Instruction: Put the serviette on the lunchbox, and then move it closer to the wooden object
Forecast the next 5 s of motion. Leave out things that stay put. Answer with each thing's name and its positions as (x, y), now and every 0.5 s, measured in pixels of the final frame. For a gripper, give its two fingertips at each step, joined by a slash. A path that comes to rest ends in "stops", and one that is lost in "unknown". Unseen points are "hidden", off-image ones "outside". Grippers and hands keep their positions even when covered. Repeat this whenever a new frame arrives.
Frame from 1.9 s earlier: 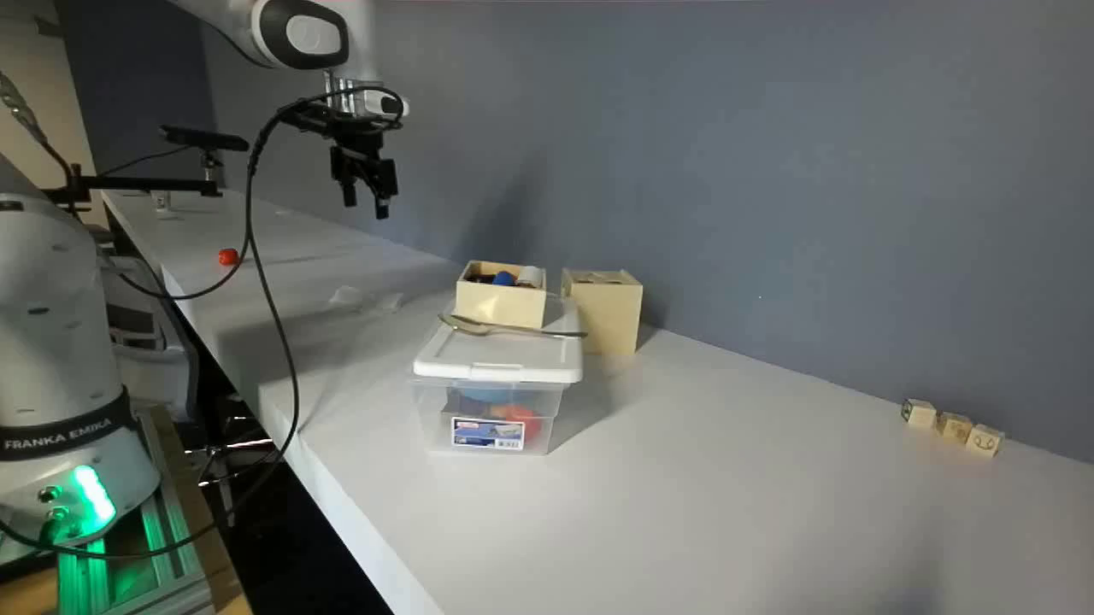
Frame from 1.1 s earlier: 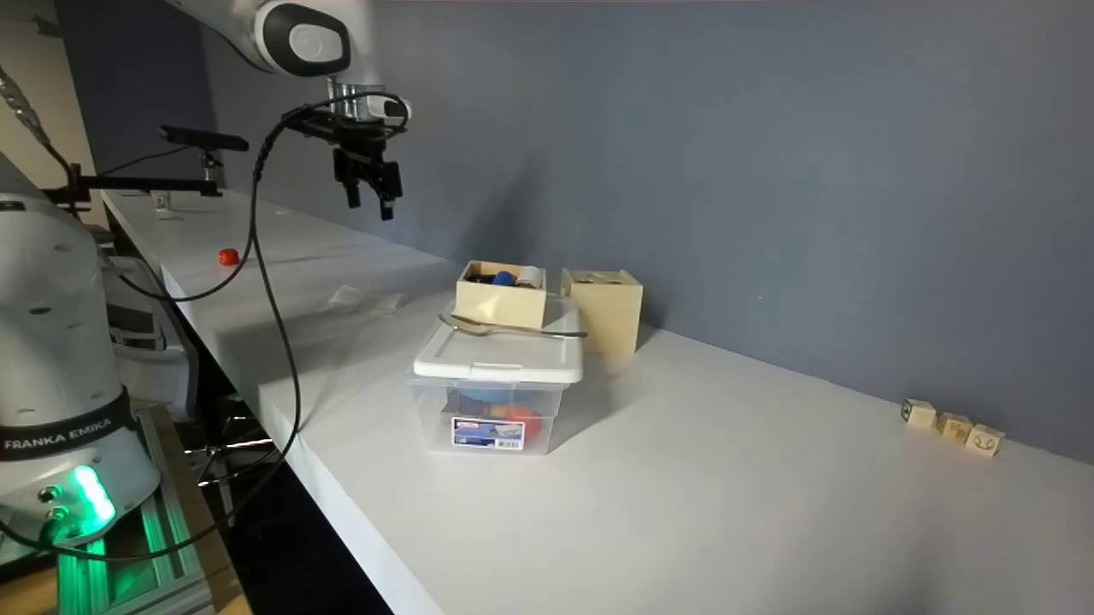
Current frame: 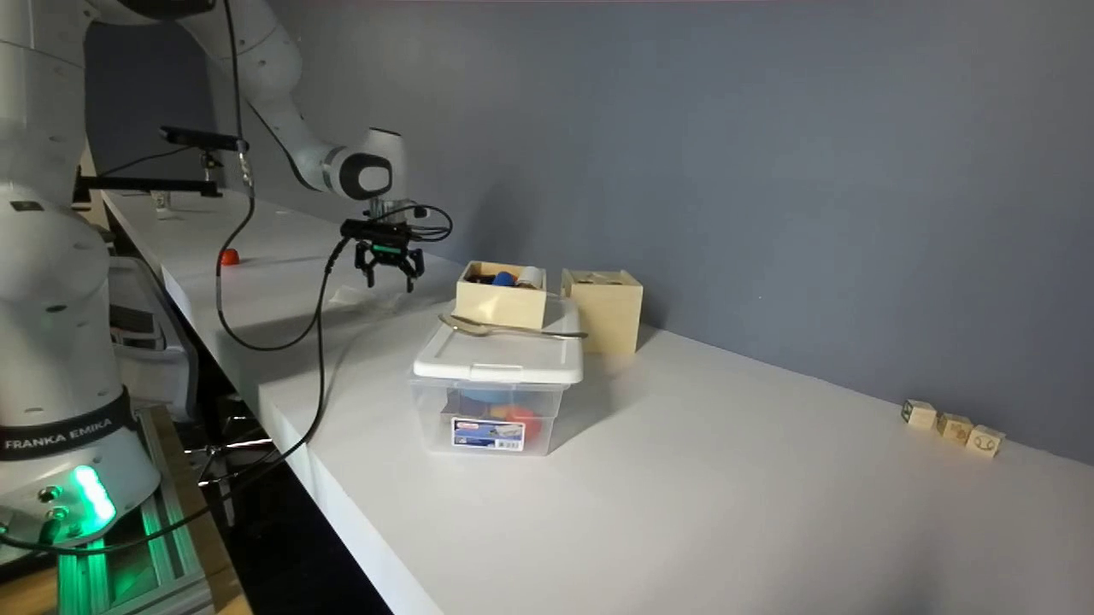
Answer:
white paper serviette: (366, 301) (366, 301) (373, 296) (381, 292) (393, 282) (420, 256) (437, 245) (448, 241) (460, 237) (497, 230) (508, 239)
gripper: (409, 290)/(373, 286) (409, 301)/(381, 297) (398, 306)/(388, 304) (396, 288)/(395, 288) (407, 248)/(407, 248) (429, 212)/(429, 212) (463, 178)/(463, 178) (462, 177)/(461, 177) (461, 179)/(461, 179) (504, 177)/(504, 177) (505, 187)/(505, 187)

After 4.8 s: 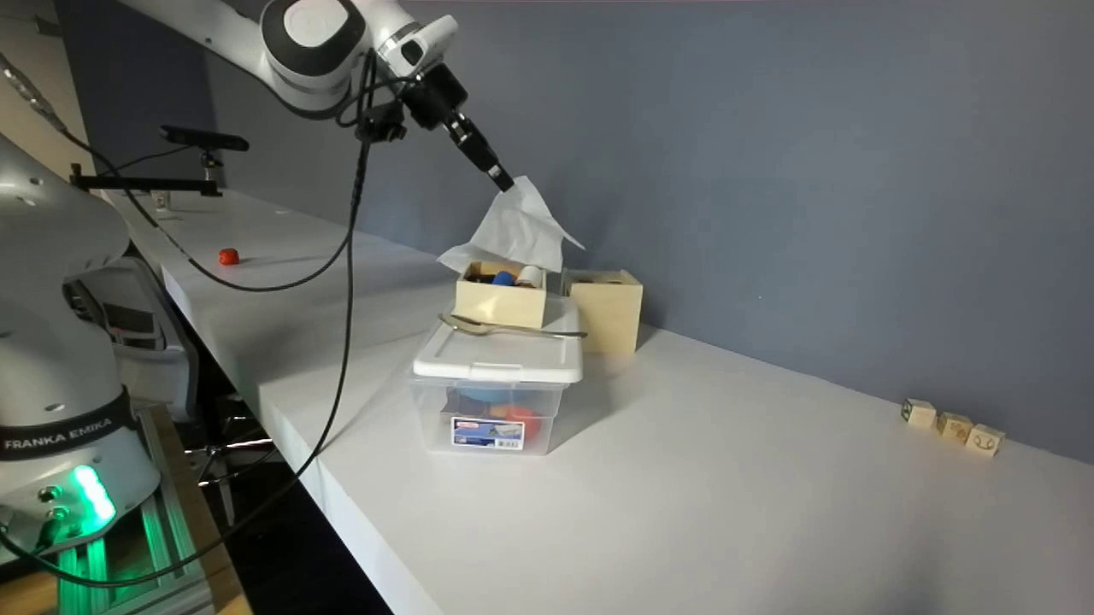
white paper serviette: (511, 232) (503, 250) (495, 271) (488, 292) stops
gripper: (509, 187)/(509, 187) (493, 199)/(494, 200) (475, 209)/(489, 217) (467, 190)/(481, 199) (456, 202)/(457, 212) (454, 211)/(453, 221) (437, 231)/(428, 245) (449, 231)/(432, 249) (442, 249)/(419, 266) (444, 277)/(409, 289) (444, 279)/(407, 292)

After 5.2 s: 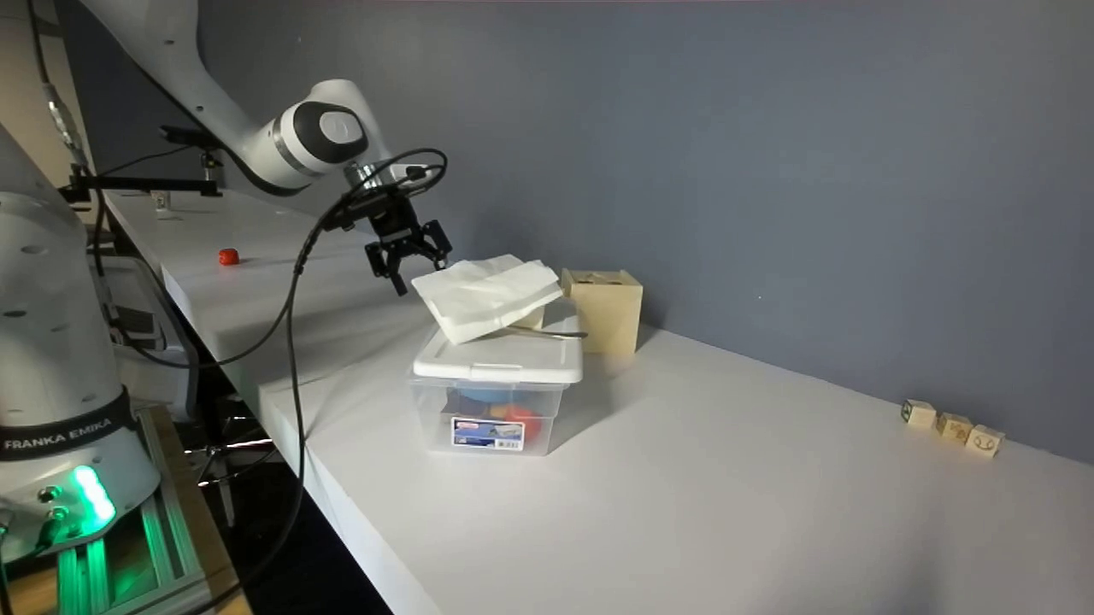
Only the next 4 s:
white paper serviette: (487, 296) (487, 296) (487, 296) (486, 295) (474, 289) (463, 274) (454, 257) (451, 249) (451, 248)
clear plastic lunchbox with white lid: (497, 379) (497, 379) (497, 379) (497, 379) (489, 367) (483, 341) (478, 312) (472, 297) (472, 297)
small wooden tray of blocks: (501, 296) (501, 296) (501, 296) (500, 295) (489, 289) (474, 276) (456, 261) (445, 253) (447, 253)
metal fork: (509, 328) (509, 328) (509, 328) (509, 328) (497, 319) (485, 301) (474, 279) (465, 268) (467, 268)
gripper: (445, 280)/(406, 292) (453, 290)/(412, 306) (456, 307)/(415, 323) (455, 313)/(428, 323) (444, 307)/(439, 310) (428, 295)/(424, 297) (409, 278)/(406, 280) (403, 269)/(399, 272) (405, 255)/(389, 271)

